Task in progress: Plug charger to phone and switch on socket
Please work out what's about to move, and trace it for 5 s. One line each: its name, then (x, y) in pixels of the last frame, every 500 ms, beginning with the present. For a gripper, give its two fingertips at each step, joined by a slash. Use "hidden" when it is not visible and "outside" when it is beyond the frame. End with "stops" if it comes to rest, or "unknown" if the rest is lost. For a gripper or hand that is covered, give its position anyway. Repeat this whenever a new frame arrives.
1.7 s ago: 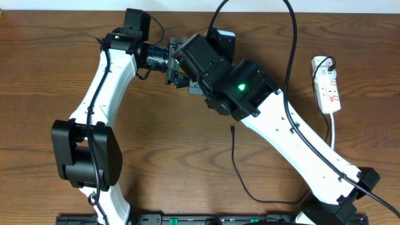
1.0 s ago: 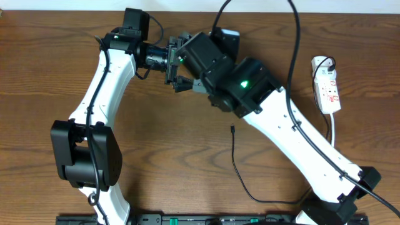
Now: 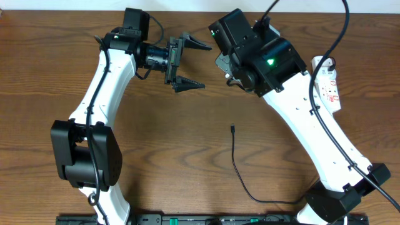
Galaxy S25 Ultra phone: hidden (230, 61) (229, 60) (229, 58) (223, 61) (218, 63) (217, 64) (216, 64) (216, 65) (219, 65) (224, 64)
robot's left gripper: (204, 83)/(212, 50) (204, 84)/(212, 49) (205, 84)/(212, 48) (206, 85)/(212, 47) (207, 80)/(212, 52) (207, 77)/(211, 54) (208, 76)/(211, 56) (208, 72)/(210, 59) (209, 67)/(209, 65) (209, 67)/(209, 65) (210, 60)/(210, 59)
robot's right gripper: (237, 62)/(237, 62) (227, 61)/(227, 61) (225, 62)/(225, 62) (225, 63)/(225, 63) (218, 68)/(218, 68) (214, 73)/(214, 73) (214, 71)/(214, 71) (212, 71)/(213, 71) (213, 68)/(213, 70) (206, 58)/(214, 84) (237, 41)/(254, 73)

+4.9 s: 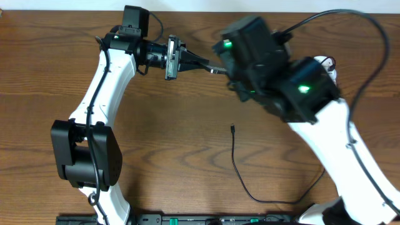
Galaxy S25 Ultra phone: (225, 67) (219, 52) (223, 47) (232, 53) (228, 51) (226, 50) (226, 49) (226, 49) (225, 51) (220, 51) (211, 50)
robot's left gripper: (210, 63)/(210, 62) (212, 47)/(212, 46) (216, 42)/(216, 41) (229, 49)/(229, 49) (228, 48)/(228, 47) (227, 47)/(227, 46) (227, 47)/(228, 46) (228, 47)/(228, 46) (227, 50)/(227, 49) (223, 50)/(224, 50) (212, 50)/(213, 50)
robot's right gripper: (226, 43)/(242, 75) (280, 40)/(305, 72) (281, 53)/(309, 64) (268, 59)/(280, 64) (245, 59)/(257, 62) (239, 60)/(253, 63) (248, 61)/(274, 68) (256, 61)/(289, 69) (269, 69)/(302, 79) (262, 88)/(297, 93) (260, 87)/(295, 93)

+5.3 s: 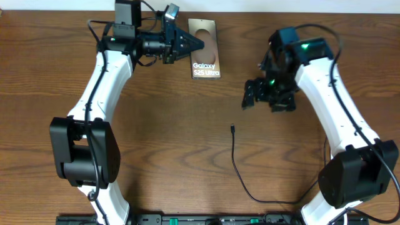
robot's right gripper: (243, 106)/(270, 110) (230, 122)/(251, 124) (224, 124)/(244, 124) (228, 132)/(243, 133) (228, 135)/(236, 136) (230, 136)/(237, 137) (233, 137)/(238, 137) (233, 135)/(237, 135) stops

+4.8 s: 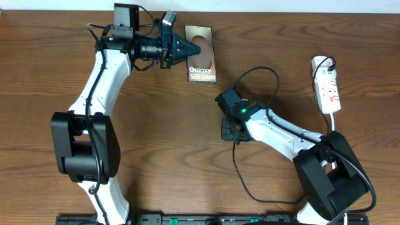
Galaxy S25 Ultra phone: (201, 54) (201, 54) (201, 54) (201, 54) (201, 50) (202, 47) (202, 38) stops
black charger cable: (299, 200) (299, 200) (299, 200) (299, 200) (291, 195) (283, 185) (274, 177) (282, 184) (300, 207) stops
robot's left gripper: (200, 51)/(200, 51) (200, 51)/(200, 51) (200, 51)/(200, 51) (200, 51)/(200, 51) (202, 47)/(202, 47) (202, 45)/(202, 44) (203, 35)/(203, 35) stops
robot's right gripper: (233, 134)/(236, 134) (232, 133)/(236, 133) (233, 133)/(235, 133) (234, 133)/(234, 133) (226, 124)/(226, 124) (222, 123)/(222, 123) (216, 113)/(216, 113) (227, 113)/(227, 113) (245, 139)/(245, 139) (243, 141)/(247, 142) (246, 141)/(255, 141)

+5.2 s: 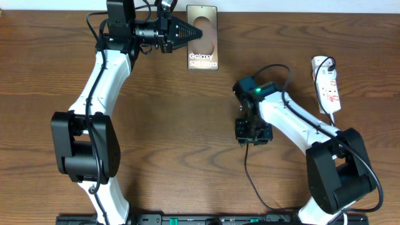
robot's right gripper: (243, 144)/(253, 144) (244, 141)/(249, 141) (240, 137)/(247, 137) (242, 138)/(248, 139) (240, 134)/(247, 133) (240, 136)/(247, 136) (241, 138)/(248, 137) (243, 136)/(250, 136) (247, 142)/(258, 142) (247, 144)/(257, 145) (247, 145)/(253, 146)

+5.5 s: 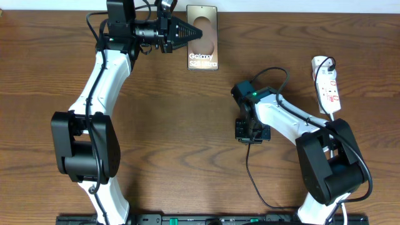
Galaxy S25 Ultra phone: (202, 38) (202, 38) (202, 38) (202, 38) (202, 38) (202, 38) (203, 38) (206, 39) (208, 40) stops
black charger cable: (300, 207) (299, 203) (298, 199) (279, 178) (269, 167) (263, 160) (261, 157) stops
robot's left gripper: (203, 36)/(203, 35) (203, 36)/(203, 35) (203, 36)/(203, 35) (203, 36)/(203, 35) (203, 36)/(203, 35) (203, 36)/(203, 35) (203, 36)/(203, 35) (207, 37)/(207, 37) (208, 38)/(209, 38) stops
robot's right gripper: (247, 142)/(251, 142) (249, 140)/(249, 140) (233, 130)/(233, 130) (210, 103)/(210, 103) (202, 100)/(202, 100) (201, 98)/(201, 98) (204, 96)/(204, 96) stops

